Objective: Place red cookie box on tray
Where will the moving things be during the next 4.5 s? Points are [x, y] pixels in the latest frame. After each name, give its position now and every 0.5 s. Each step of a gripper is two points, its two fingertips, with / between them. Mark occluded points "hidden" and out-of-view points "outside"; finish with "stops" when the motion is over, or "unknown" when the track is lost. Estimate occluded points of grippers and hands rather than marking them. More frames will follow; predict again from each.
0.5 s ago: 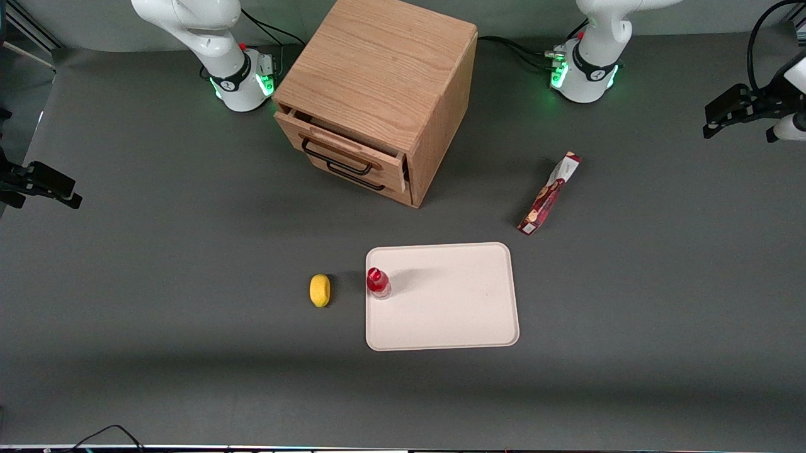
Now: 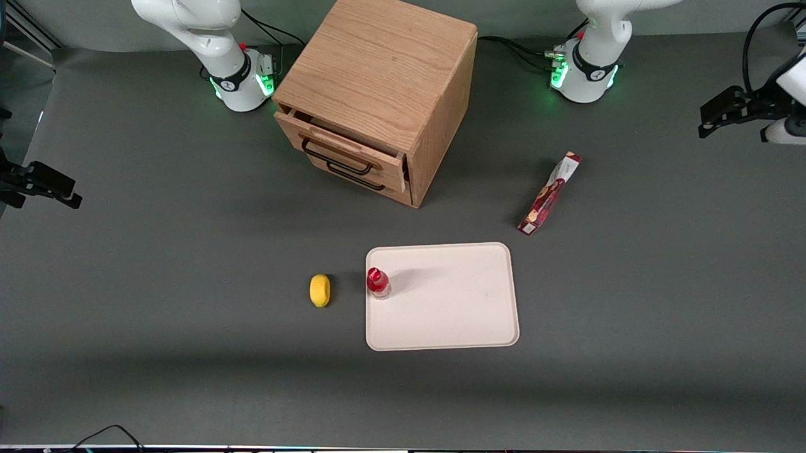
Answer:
red cookie box: [549, 194] [549, 194] [549, 194] [549, 194] [548, 193] [544, 195] [537, 223] [530, 251] [509, 282] [501, 290]
right gripper: [700, 133]/[701, 112] [651, 168]/[638, 150] [601, 202]/[574, 188] [573, 201]/[547, 189] [560, 199]/[538, 189] [552, 201]/[537, 194] [546, 232]/[529, 226] [540, 263]/[522, 259] [519, 290]/[501, 289] [510, 296]/[492, 296]

